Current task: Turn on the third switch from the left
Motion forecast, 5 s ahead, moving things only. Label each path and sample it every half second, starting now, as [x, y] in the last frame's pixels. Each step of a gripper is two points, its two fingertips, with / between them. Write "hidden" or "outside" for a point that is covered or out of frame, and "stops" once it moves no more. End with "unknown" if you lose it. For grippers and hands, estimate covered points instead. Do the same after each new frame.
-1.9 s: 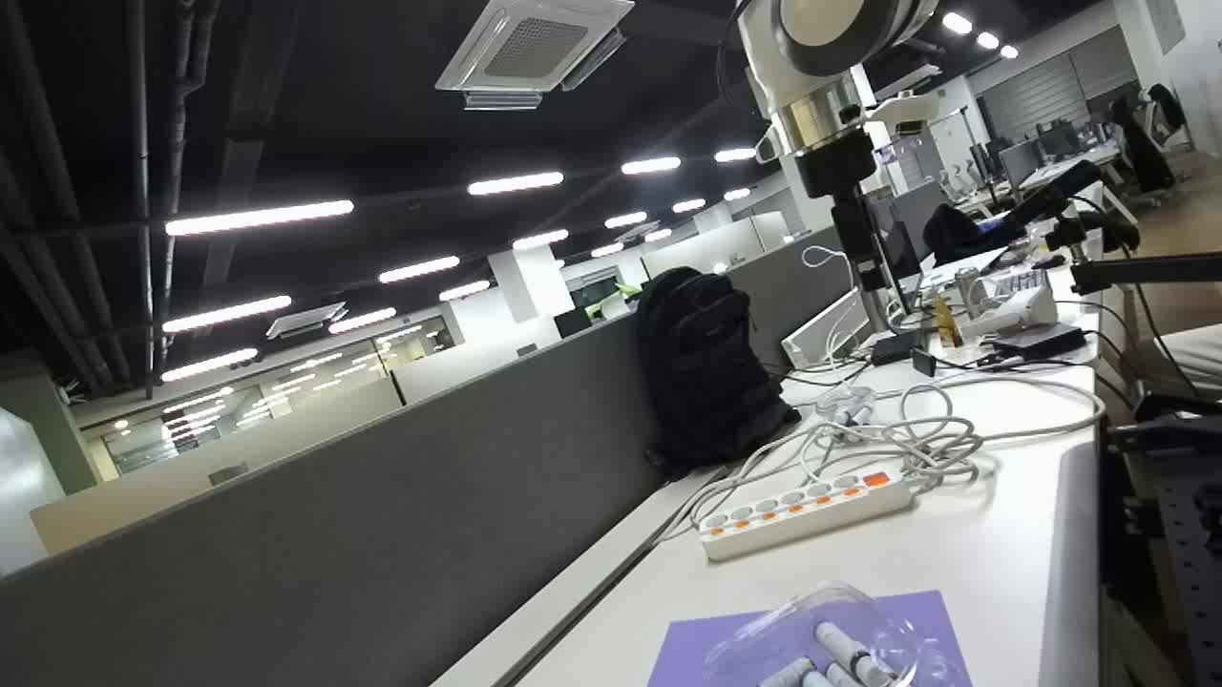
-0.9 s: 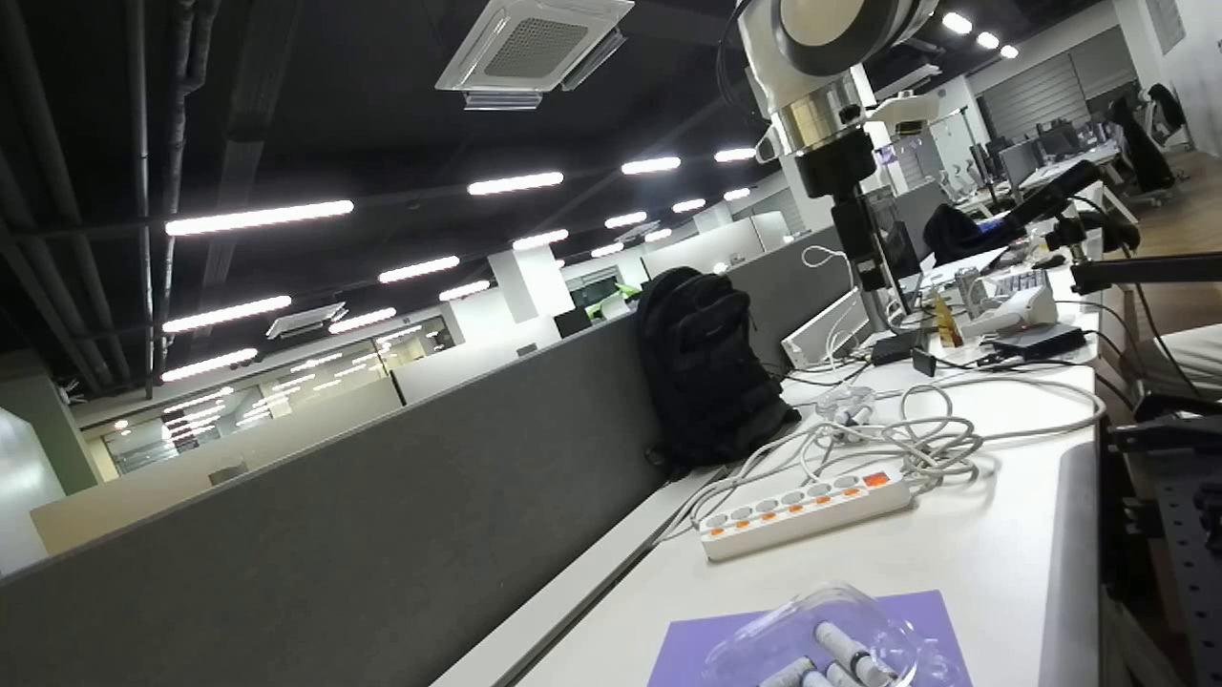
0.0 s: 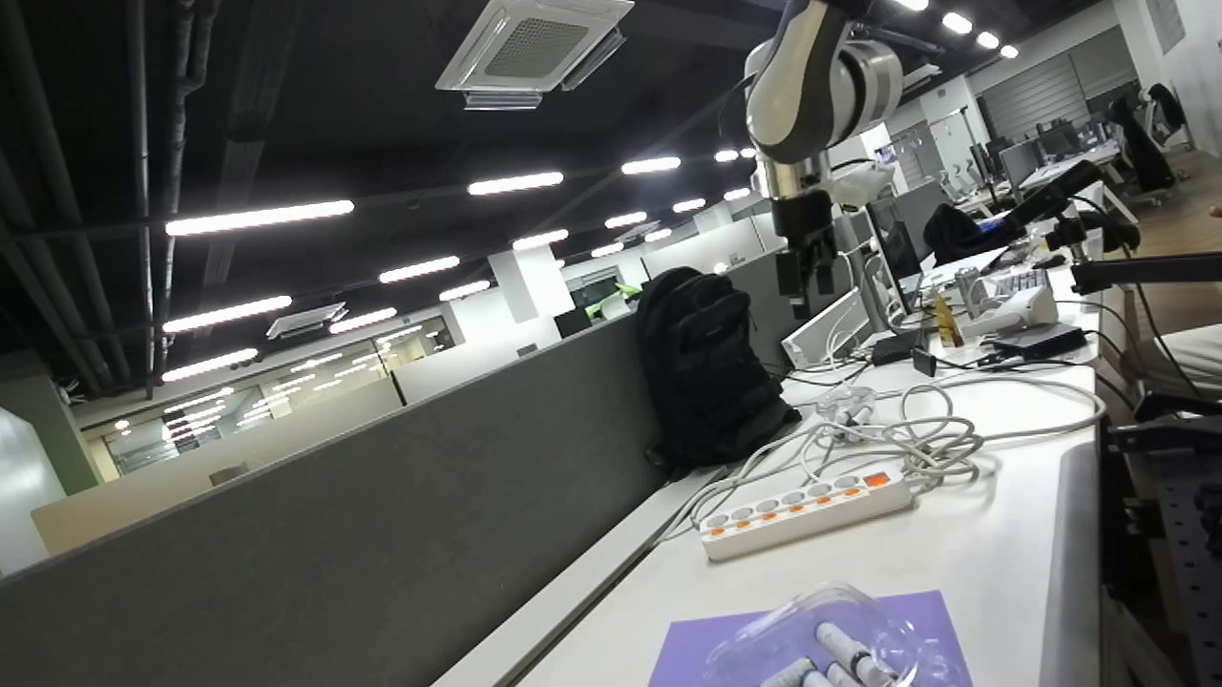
gripper: [824, 292]/[804, 316] [804, 347]/[785, 373] [775, 403]/[762, 427] [758, 439]/[755, 449] [770, 467]/[770, 468] [772, 472]/[772, 472] [773, 494]/[773, 495] [770, 506]/[770, 507] [768, 511]/[768, 511] [763, 511]/[763, 512] [752, 512]/[752, 512]

